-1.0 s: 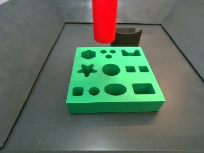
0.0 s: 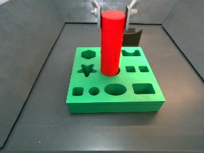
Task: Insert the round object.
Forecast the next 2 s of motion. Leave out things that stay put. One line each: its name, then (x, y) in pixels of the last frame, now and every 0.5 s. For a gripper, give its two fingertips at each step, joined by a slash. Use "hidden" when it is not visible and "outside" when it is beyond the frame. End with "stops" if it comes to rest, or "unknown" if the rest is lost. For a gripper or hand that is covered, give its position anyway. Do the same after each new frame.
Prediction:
red cylinder: (112, 43) (115, 43) (113, 43) (113, 48) (113, 58)
robot gripper: (99, 28)/(127, 30) (103, 28)/(130, 29) (102, 28)/(128, 30) (101, 35)/(127, 36) (102, 46)/(126, 47)

